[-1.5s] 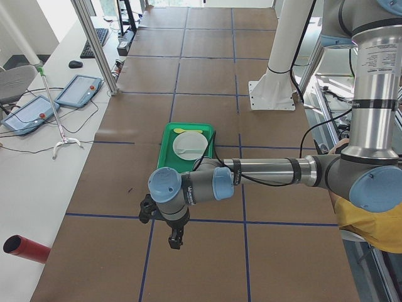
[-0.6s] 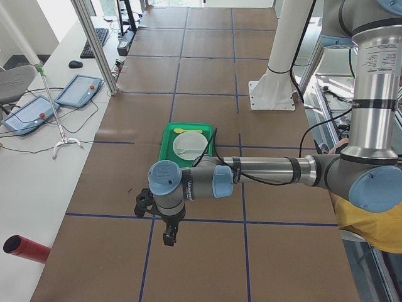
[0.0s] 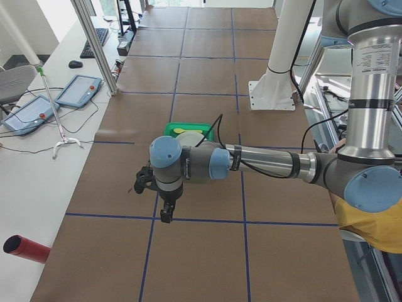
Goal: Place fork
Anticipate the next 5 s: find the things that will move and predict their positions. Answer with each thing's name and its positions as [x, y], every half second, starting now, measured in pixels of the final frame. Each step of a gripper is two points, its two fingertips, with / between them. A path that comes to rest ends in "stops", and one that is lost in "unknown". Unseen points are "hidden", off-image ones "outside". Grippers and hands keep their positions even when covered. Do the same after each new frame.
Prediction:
pale green plastic fork: hidden hidden [190, 151] [190, 151] [190, 151] [190, 151] [190, 151] [190, 153] [189, 155] [189, 158] [188, 164]
robot's left gripper: [170, 220]/[177, 197] [175, 181]/[181, 163] [187, 157]/[189, 142] [186, 153]/[187, 140] [188, 156]/[189, 144] [189, 156]/[190, 146] [189, 155]/[190, 149] [190, 152]/[190, 150] [189, 150]/[190, 148] [188, 161]/[189, 159] [188, 167]/[188, 165]

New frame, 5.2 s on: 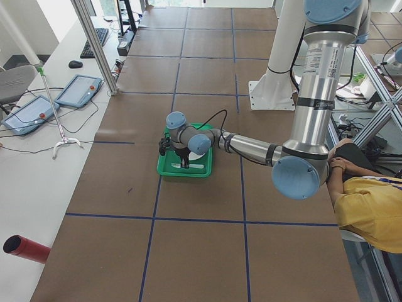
robot's left gripper: [187, 168]/[187, 166] [185, 168]/[185, 166] [185, 170]/[185, 167] [182, 170]/[183, 161] [171, 173]/[174, 160] [157, 199]/[165, 180] [157, 238]/[165, 214] [162, 244]/[169, 218] [169, 247]/[174, 221] [171, 247]/[177, 221] [176, 248]/[181, 222]

